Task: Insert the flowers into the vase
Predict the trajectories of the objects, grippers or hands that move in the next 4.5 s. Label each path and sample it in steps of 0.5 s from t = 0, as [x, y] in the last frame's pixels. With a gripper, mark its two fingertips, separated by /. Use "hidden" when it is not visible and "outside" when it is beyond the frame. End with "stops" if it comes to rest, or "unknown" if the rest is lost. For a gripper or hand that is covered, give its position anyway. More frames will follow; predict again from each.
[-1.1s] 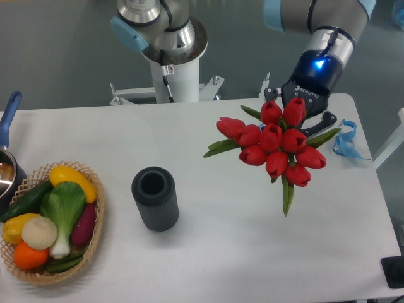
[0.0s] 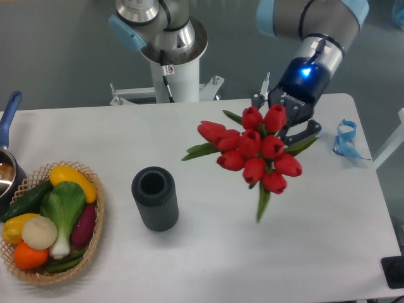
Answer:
red tulip bouquet: [252, 151] [194, 136] [151, 112] [143, 128] [134, 145] [125, 160] [122, 169] [126, 176] [131, 180] [131, 180]
gripper: [268, 158]/[260, 154] [217, 153]/[210, 147] [161, 135]/[155, 128] [137, 144]/[132, 136] [139, 167]/[135, 159] [139, 175]/[134, 168] [136, 181]/[131, 173] [151, 190]/[133, 165] [189, 184]/[162, 156] [273, 145]/[237, 131]

